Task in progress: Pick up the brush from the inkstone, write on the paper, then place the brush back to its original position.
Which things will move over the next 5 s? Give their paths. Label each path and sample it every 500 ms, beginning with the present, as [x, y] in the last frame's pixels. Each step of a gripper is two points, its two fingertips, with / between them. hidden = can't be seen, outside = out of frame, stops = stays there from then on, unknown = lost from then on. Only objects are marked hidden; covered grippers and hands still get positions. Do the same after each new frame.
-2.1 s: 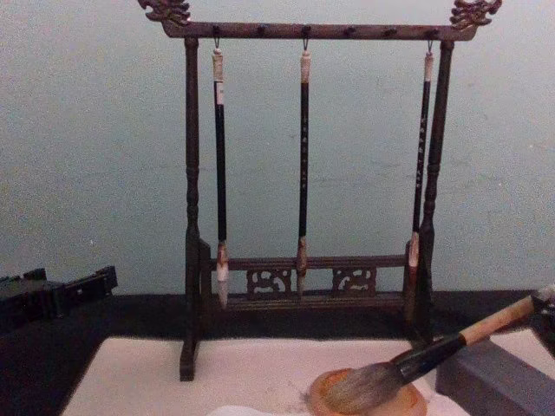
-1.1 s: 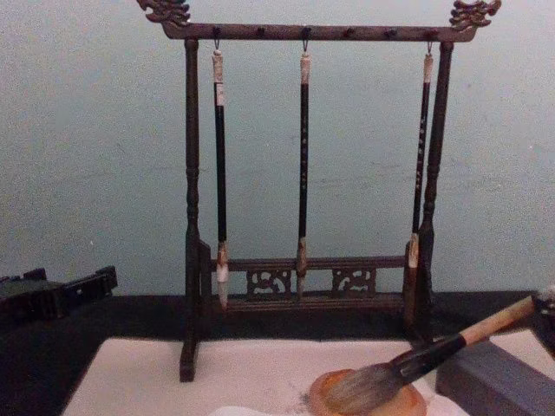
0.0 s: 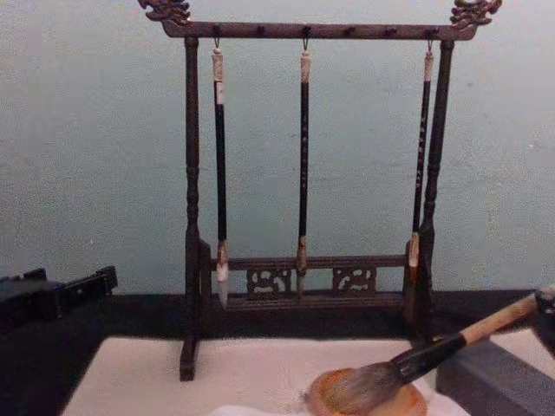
right gripper: [539, 302]/[543, 294] [550, 294]/[549, 286] [551, 292]/[552, 283] [553, 290]/[553, 283] [549, 291]/[551, 284] [540, 294]/[540, 285] [531, 295]/[514, 284] [522, 292]/[503, 281] [516, 293]/[510, 284] [510, 293]/[517, 286] [512, 292]/[519, 287]

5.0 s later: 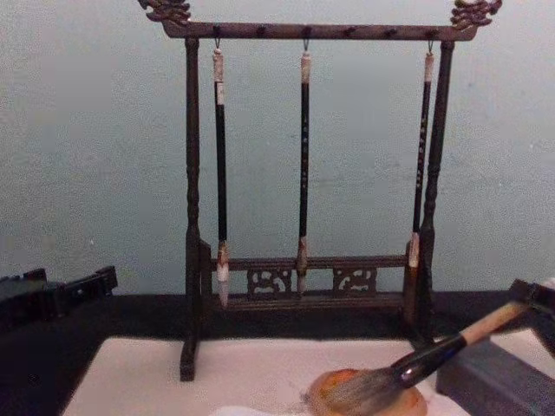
large calligraphy brush: [435, 354] [433, 350] [426, 336] [421, 315] [416, 289] [395, 261] [369, 280] [342, 311] [316, 341] [375, 355] [435, 368]
right gripper: [512, 292]/[519, 287] [510, 282]/[517, 277] [497, 254]/[507, 250] [484, 220]/[497, 216] [479, 179]/[492, 176] [447, 139]/[461, 133] [408, 155]/[422, 146] [368, 185]/[382, 173] [328, 216]/[342, 199] [395, 235]/[409, 220] [463, 255]/[476, 240]

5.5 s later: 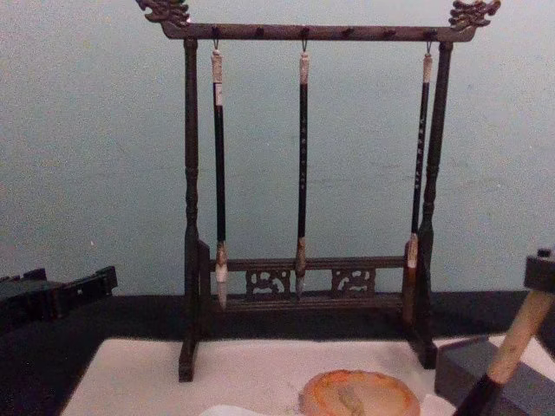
large calligraphy brush: [494, 381] [505, 356] [443, 326] [354, 347] [333, 398] [387, 402] [446, 373] [458, 357] [400, 362] [342, 367] [346, 375]
right gripper: [531, 274]/[543, 261] [550, 233]/[553, 223] [496, 192]/[507, 181] [405, 217]/[419, 203] [381, 276]/[394, 261] [438, 285]/[450, 272] [501, 254]/[513, 243] [514, 237]/[527, 227] [453, 241]/[467, 230] [392, 245]/[407, 233] [394, 255]/[409, 243]

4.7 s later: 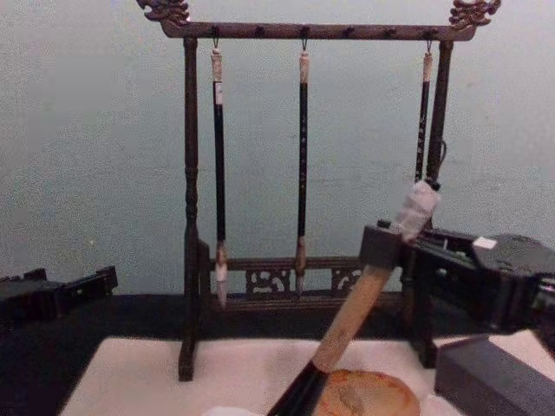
large calligraphy brush: [319, 369] [364, 379] [424, 377] [452, 346] [426, 299] [416, 298] [430, 299] [433, 316] [436, 335] [438, 338] [438, 341]
right gripper: [368, 247]/[382, 234] [412, 261]/[427, 248] [477, 264]/[491, 252] [516, 228]/[530, 221] [500, 179]/[514, 175] [487, 190]/[500, 186] [506, 198]/[518, 196] [507, 226]/[519, 224] [509, 246]/[520, 244] [512, 253]/[523, 251] [512, 259]/[523, 257]

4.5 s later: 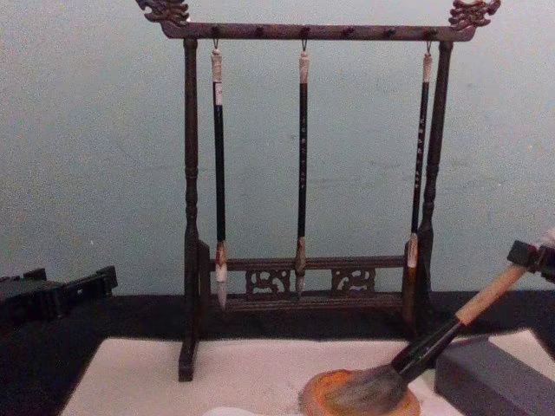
large calligraphy brush: [438, 338] [438, 341] [439, 342] [440, 342] [442, 345] [449, 360] [455, 375] [455, 384] stops
right gripper: [512, 253]/[523, 251] [512, 259]/[523, 257] [509, 255]/[528, 258] [509, 251]/[533, 257] [516, 248]/[541, 253] [526, 261]/[548, 266] [536, 274]/[553, 279] outside outside outside [535, 333]/[526, 282]

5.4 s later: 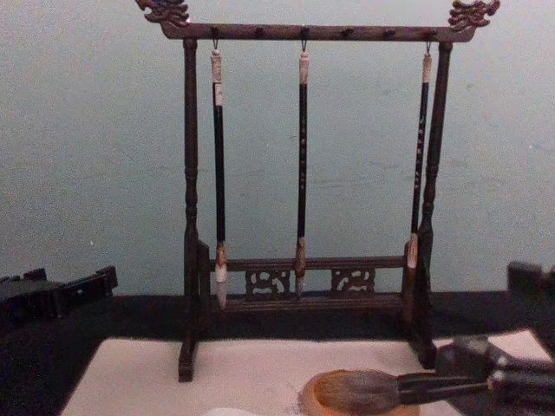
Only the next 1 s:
right gripper: [460, 355]/[512, 276] [419, 414]/[473, 333] [420, 410]/[473, 329]

